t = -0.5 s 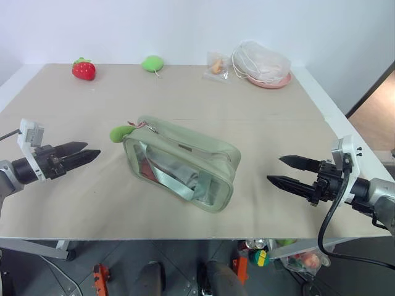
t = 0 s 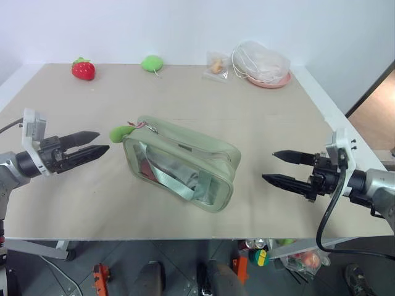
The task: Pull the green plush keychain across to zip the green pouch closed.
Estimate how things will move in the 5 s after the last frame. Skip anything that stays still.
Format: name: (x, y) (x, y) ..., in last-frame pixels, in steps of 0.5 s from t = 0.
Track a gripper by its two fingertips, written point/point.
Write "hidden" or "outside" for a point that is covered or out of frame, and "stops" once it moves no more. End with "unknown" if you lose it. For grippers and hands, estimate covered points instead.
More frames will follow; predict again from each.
green pouch with clear window: (182, 163) (182, 162) (181, 161) (181, 157) (179, 150) stops
green plush keychain: (122, 133) (122, 133) (122, 133) (120, 135) (117, 139) (115, 140) (115, 139) (124, 123) (163, 125) (166, 125) (169, 129)
left gripper: (100, 134)/(110, 147) (114, 131)/(120, 153) (128, 129)/(130, 160) (117, 138)/(121, 161) (106, 149)/(112, 165) (109, 146)/(117, 160) (116, 143)/(119, 147) (123, 122)/(126, 124) (164, 128)/(170, 138) (134, 128)/(140, 141) (114, 147)/(120, 156)
right gripper: (273, 154)/(262, 176) (250, 162)/(239, 185) (227, 171)/(217, 195) (228, 162)/(221, 174) (230, 147)/(225, 152) (227, 152)/(223, 157) (226, 155)/(222, 159) (228, 157)/(223, 162) (227, 160)/(223, 164) stops

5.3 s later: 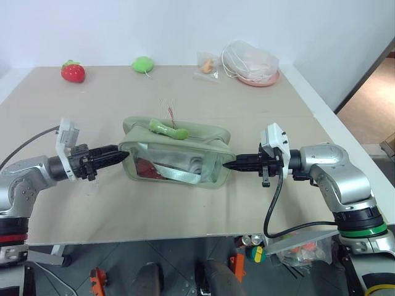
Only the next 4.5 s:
green pouch with clear window: (177, 152) (178, 152) (179, 151) (181, 150) (182, 150) (183, 150) (185, 150) (188, 149) (184, 149) (183, 149)
green plush keychain: (169, 129) (171, 127) (173, 125) (176, 125) (177, 123) (178, 123) (207, 136) (254, 158) (242, 166) (239, 165)
left gripper: (127, 149)/(130, 154) (128, 147)/(131, 150) (130, 146)/(133, 147) (131, 146)/(134, 147) (133, 146)/(136, 147) (134, 146)/(136, 148) (136, 147)/(138, 149) (138, 149)/(141, 150) (130, 143)/(138, 148) (122, 140)/(133, 148)
right gripper: (226, 160)/(222, 165) (237, 125)/(230, 140) (248, 90)/(238, 115) (206, 97)/(196, 124) (180, 109)/(173, 131) (183, 116)/(179, 126) (212, 133)/(209, 138) (257, 156)/(255, 160) (261, 142)/(250, 151) (273, 136)/(260, 150)

